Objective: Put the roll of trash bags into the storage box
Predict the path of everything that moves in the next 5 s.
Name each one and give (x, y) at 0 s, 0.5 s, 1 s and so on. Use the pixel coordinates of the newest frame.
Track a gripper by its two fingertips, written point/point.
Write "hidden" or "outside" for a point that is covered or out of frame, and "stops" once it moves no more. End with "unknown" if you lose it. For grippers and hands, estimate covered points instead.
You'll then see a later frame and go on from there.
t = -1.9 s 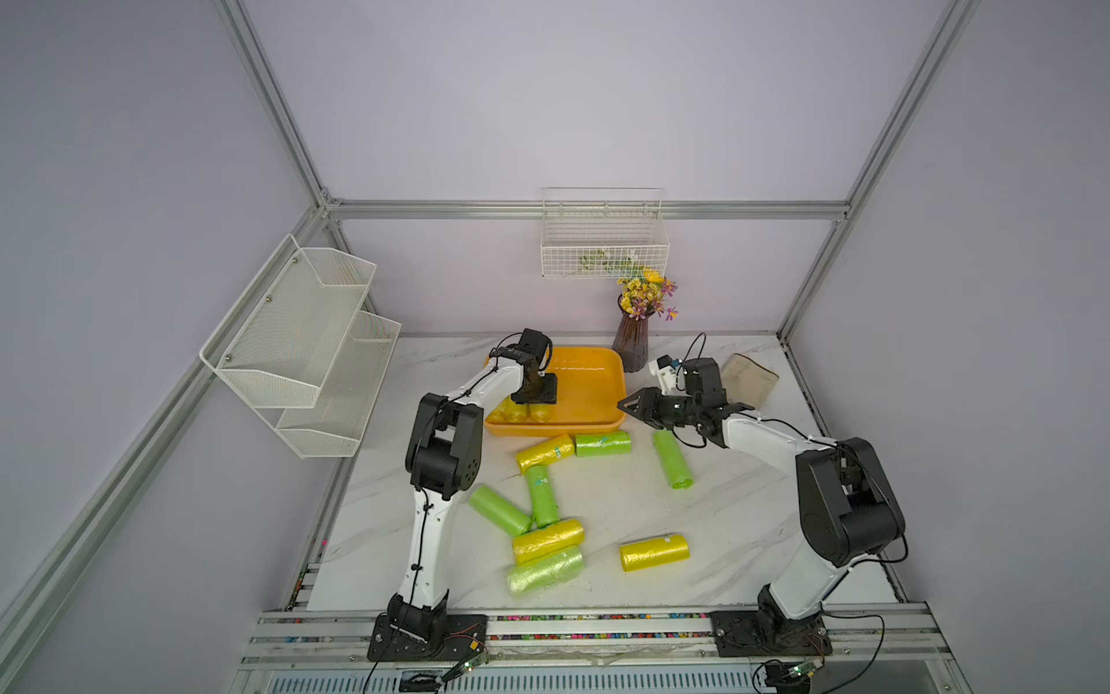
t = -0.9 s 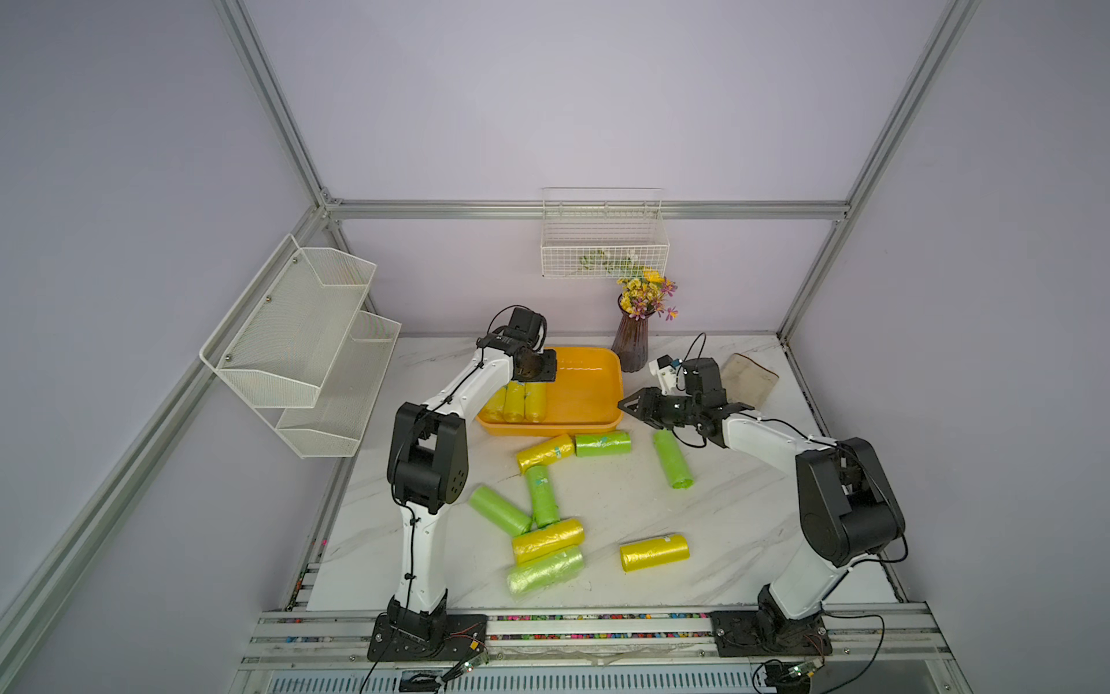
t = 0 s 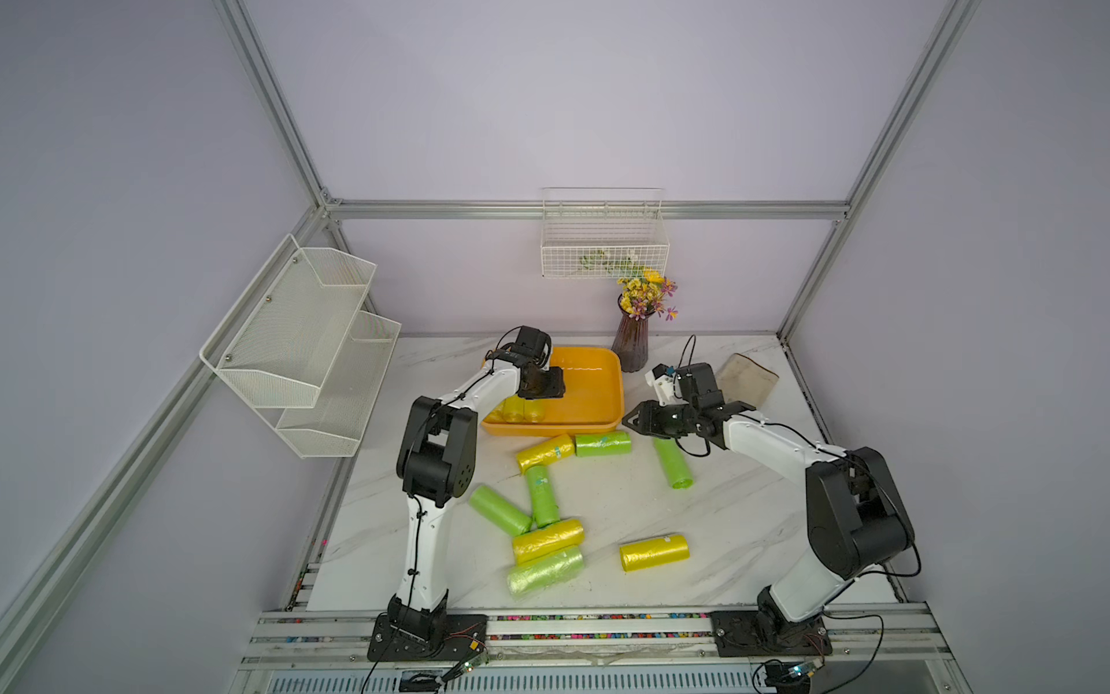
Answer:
yellow trash bag roll: (654, 552) (654, 552) (654, 552) (654, 552) (652, 551) (646, 552) (647, 553) (650, 551) (641, 525) (618, 452) (574, 385)
robot's left gripper: (546, 390)/(565, 389) (536, 373)/(559, 371) (533, 391)/(556, 390) (535, 389)/(557, 387) (534, 389)/(556, 387) (532, 389)/(555, 387) (531, 390)/(554, 388) (527, 389)/(551, 386) (518, 389)/(543, 385) (506, 390)/(533, 385) (476, 382)/(503, 373)
robot's right gripper: (622, 422)/(633, 424) (632, 448)/(646, 449) (645, 514)/(666, 520) (645, 545)/(675, 560) (644, 534)/(676, 554) (626, 521)/(657, 535) (633, 538)/(667, 544) (630, 548)/(659, 548) (633, 533)/(653, 532) (613, 441)/(631, 441) (564, 387)/(578, 388)

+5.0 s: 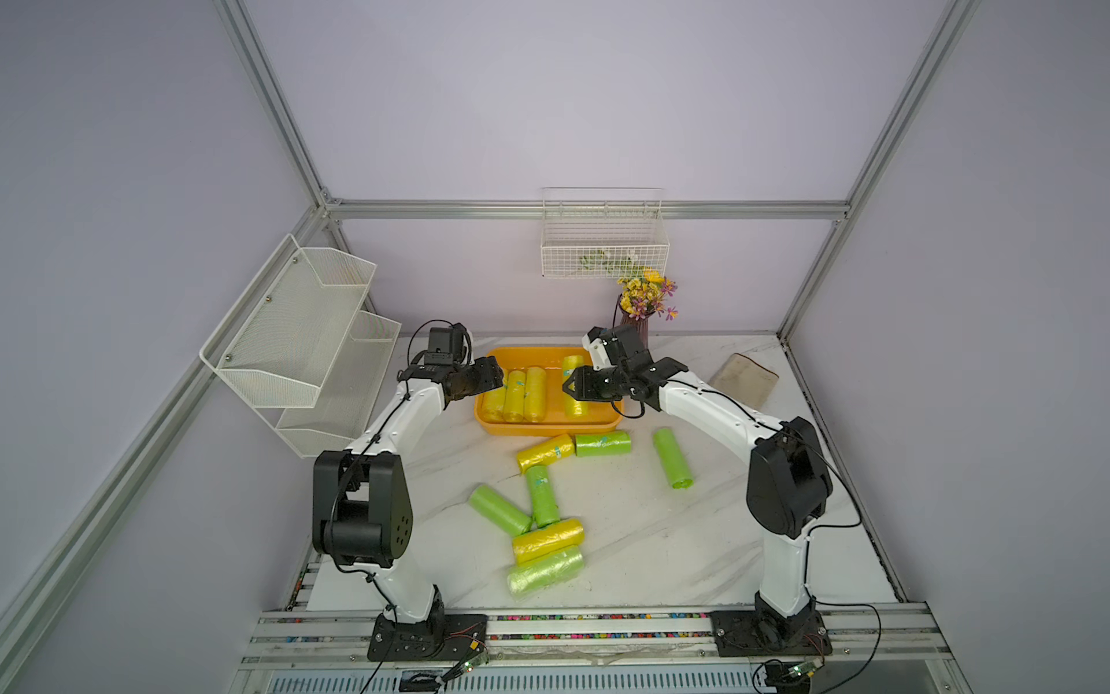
yellow trash bag roll: (574, 385) (562, 390) (554, 392) stops
robot's left gripper: (476, 382)/(503, 373) (467, 396)/(494, 387) (471, 410)/(497, 400) (473, 412)/(499, 402) (473, 411)/(499, 401) (476, 412)/(502, 402) (479, 411)/(506, 401) (488, 417)/(514, 408) (494, 419)/(522, 413) (517, 433)/(546, 434) (532, 442)/(561, 452)
robot's right gripper: (564, 387)/(578, 388) (549, 386)/(561, 390) (546, 393)/(558, 398) (544, 388)/(559, 394) (545, 392)/(564, 400) (549, 384)/(568, 391) (555, 391)/(570, 396) (549, 389)/(562, 394) (547, 390)/(560, 393) (558, 374)/(573, 377) (585, 393)/(601, 397)

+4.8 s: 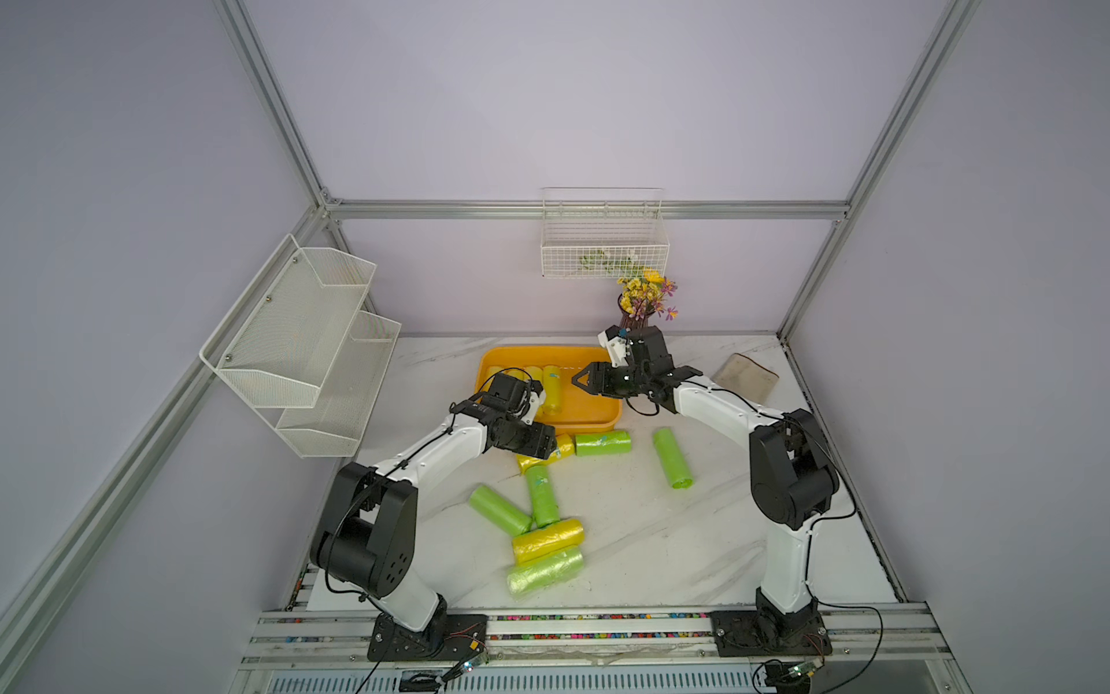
yellow trash bag roll: (545, 453) (545, 452) (549, 455) (555, 467) (555, 467) (554, 462) (550, 452) (542, 429) (534, 400) (545, 389) (568, 389)
pale green trash bag roll: (545, 571) (545, 571) (547, 575) (552, 593) stops
robot's left gripper: (526, 440)/(556, 446) (535, 446)/(561, 459) (546, 449)/(563, 461) (550, 460)/(569, 476) (552, 461)/(572, 480) (555, 461)/(568, 474) (546, 447)/(560, 460) (542, 426)/(558, 438) (516, 396)/(534, 401) (539, 366)/(556, 367) (556, 371)/(571, 369)
robot's right gripper: (573, 380)/(588, 383) (591, 394)/(606, 398) (593, 396)/(608, 401) (595, 398)/(610, 402) (598, 399)/(613, 403) (601, 396)/(616, 401) (604, 396)/(619, 401) (607, 393)/(622, 398) (612, 396)/(627, 401) (620, 394)/(635, 400) (630, 402)/(646, 407)

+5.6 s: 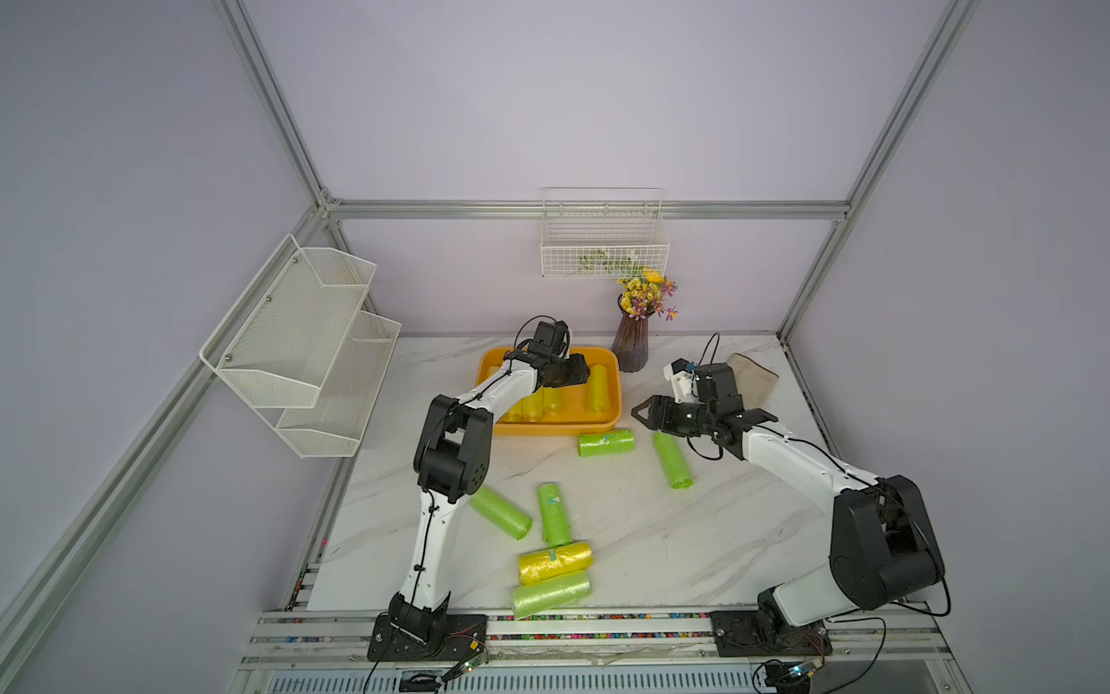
yellow trash bag roll: (555, 560) (555, 560) (555, 560) (555, 560) (555, 560) hidden (550, 538) (550, 525) stops
green trash bag roll: (553, 514) (553, 514) (553, 514) (553, 514) (553, 514) (553, 514) (554, 493) (555, 481) stops
pale green trash bag roll: (552, 593) (552, 593) (552, 593) (552, 593) (552, 593) (552, 593) (539, 566) (538, 552) stops
robot's left gripper: (574, 374)/(590, 371) (572, 376)/(591, 373) (559, 385)/(580, 381) (502, 384)/(527, 378) (477, 399)/(502, 389) (473, 409)/(498, 399) (468, 406)/(494, 395) (469, 404)/(494, 392) (452, 398)/(477, 385) stops
robot's right gripper: (633, 412)/(650, 417) (634, 412)/(650, 417) (612, 440)/(631, 439) (577, 512)/(595, 493) (563, 578)/(575, 538) (561, 598)/(566, 552) (545, 567)/(554, 525) (538, 543)/(551, 504) (546, 527)/(552, 503) (545, 535)/(549, 512) (542, 534)/(546, 510)

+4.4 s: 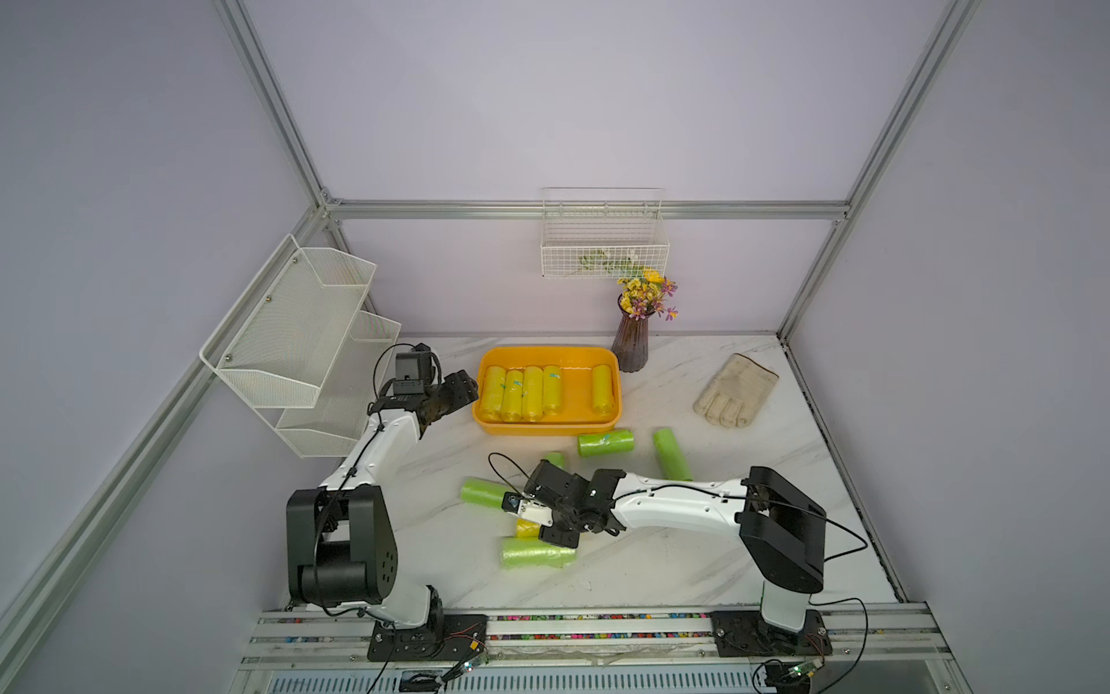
yellow trash bag roll: (552, 526) (549, 527) (546, 527) (550, 511) (553, 495) (558, 479) (568, 437) (577, 395) (577, 379) (573, 384) (572, 388)
robot's right gripper: (546, 534)/(550, 511) (543, 534)/(547, 511) (540, 534)/(544, 510) (540, 529)/(543, 510) (545, 511)/(550, 494) (550, 484)/(557, 471) (548, 424)/(558, 414) (570, 374)/(581, 373) (572, 376)/(582, 378) (569, 380)/(579, 384) (569, 382)/(579, 387)

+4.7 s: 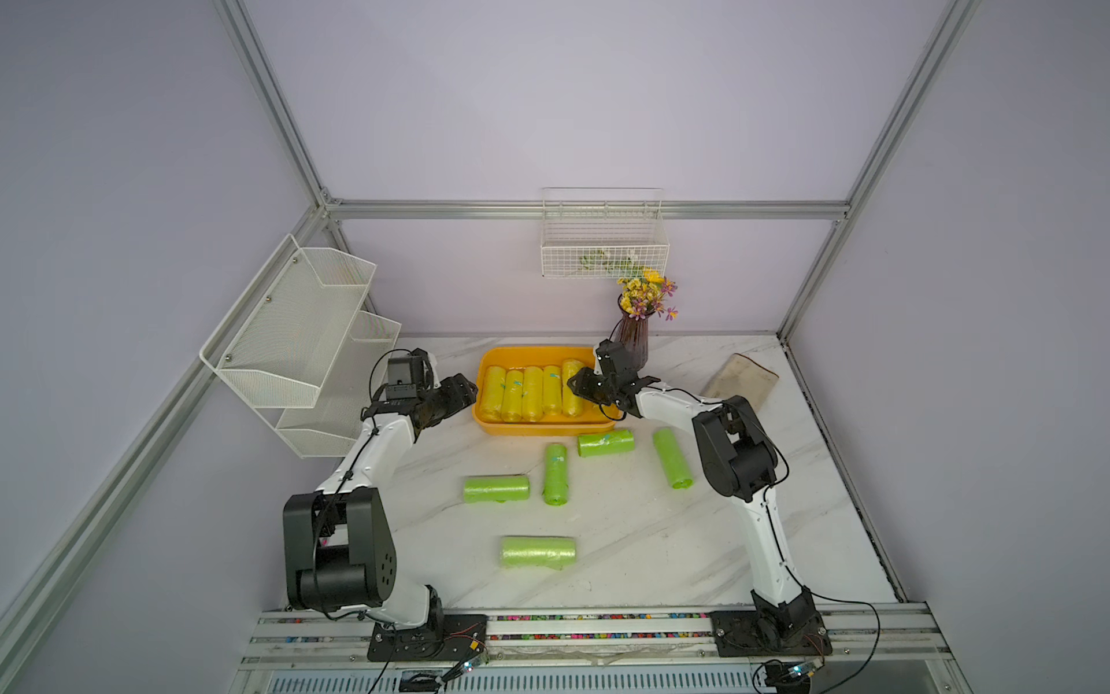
green trash bag roll: (671, 458) (671, 458) (671, 458) (671, 458) (671, 458) (671, 458) (671, 458) (670, 458) (670, 458) (646, 423) (617, 378)
robot's left gripper: (452, 403)/(476, 388) (453, 403)/(477, 388) (453, 408)/(478, 393) (453, 408)/(478, 392) (452, 405)/(478, 389) (455, 403)/(481, 387) (461, 402)/(484, 390) (475, 405)/(494, 399) (477, 419)/(495, 414) (468, 406)/(491, 399) (466, 406)/(490, 398)
robot's right gripper: (569, 382)/(579, 386) (568, 382)/(580, 387) (571, 376)/(587, 383) (584, 371)/(604, 375) (648, 412)/(676, 416) (661, 436)/(690, 440) (665, 454)/(694, 456) (663, 464)/(686, 464) (662, 464)/(680, 464) (641, 421)/(657, 421) (609, 381)/(621, 384)

